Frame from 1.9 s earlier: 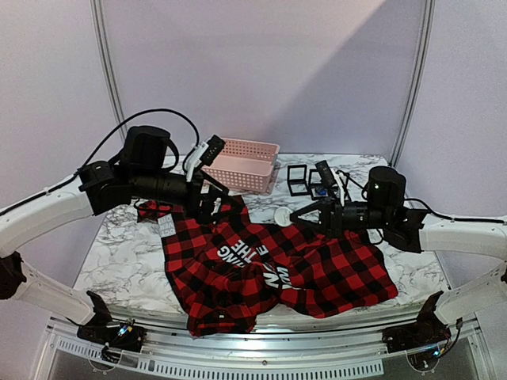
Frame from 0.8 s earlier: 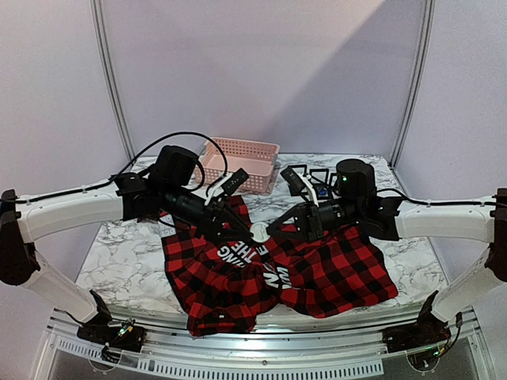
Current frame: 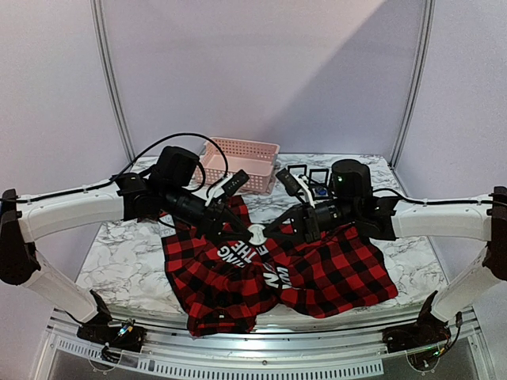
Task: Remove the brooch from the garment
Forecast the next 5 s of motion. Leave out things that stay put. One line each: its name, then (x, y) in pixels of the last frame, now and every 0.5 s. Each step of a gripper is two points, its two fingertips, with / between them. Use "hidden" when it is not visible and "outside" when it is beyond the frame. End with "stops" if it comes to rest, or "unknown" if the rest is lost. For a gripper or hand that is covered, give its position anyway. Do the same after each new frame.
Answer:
round brooch with white back: (257, 234) (257, 235) (255, 221) (254, 218) (254, 218) (254, 217) (251, 215) stops
robot's left gripper: (250, 235)/(250, 236) (251, 238)/(251, 238) (248, 223)/(248, 224) (248, 220)/(248, 221) (248, 219)/(248, 220) (247, 219)/(247, 220) (246, 218)/(246, 219) stops
robot's right gripper: (264, 234)/(264, 234) (264, 236)/(264, 235) (262, 235)/(263, 229) (254, 233)/(257, 227) (253, 225)/(256, 221) (253, 223)/(255, 221) (252, 220)/(253, 219) stops

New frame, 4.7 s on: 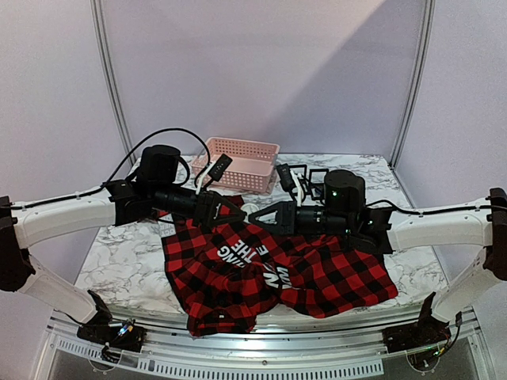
robot's left gripper: (244, 216)/(245, 217) (245, 216)/(245, 217) (245, 216)/(246, 217) (247, 218)/(247, 218) (245, 219)/(245, 220) (245, 220)/(246, 221) (247, 221)/(248, 222) (248, 222)/(248, 223) (247, 222)/(248, 225) (205, 181)/(223, 191) (138, 169)/(166, 171)
robot's right gripper: (252, 217)/(253, 217) (253, 217)/(254, 218) (254, 217)/(255, 218) (256, 219)/(257, 219) (263, 216)/(267, 217) (264, 216)/(267, 214) (263, 222)/(265, 221) (261, 220)/(262, 220) (262, 219)/(262, 219) (288, 196)/(289, 196) (310, 169)/(310, 169)

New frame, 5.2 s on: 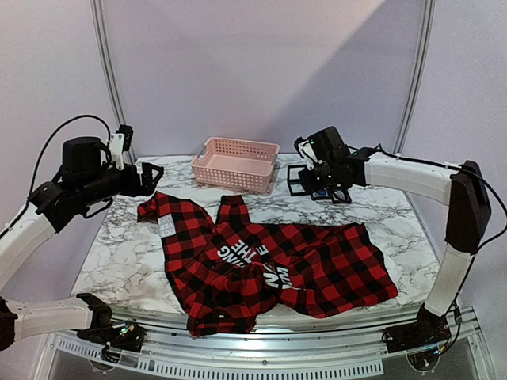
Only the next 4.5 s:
robot's left gripper: (133, 169)/(162, 171) (130, 170)/(160, 172) (129, 169)/(158, 172) (129, 170)/(158, 172) (129, 170)/(158, 172) (129, 170)/(158, 173) (128, 169)/(158, 173) (126, 170)/(156, 173) (107, 175)/(135, 170) (89, 170)/(117, 161)
robot's right gripper: (307, 178)/(307, 178) (307, 175)/(307, 175) (306, 178)/(306, 178) (303, 178)/(304, 178) (303, 184)/(304, 183) (300, 187)/(304, 183) (293, 190)/(303, 182) (285, 172)/(302, 164) (328, 176)/(347, 174) (372, 175)/(393, 178)

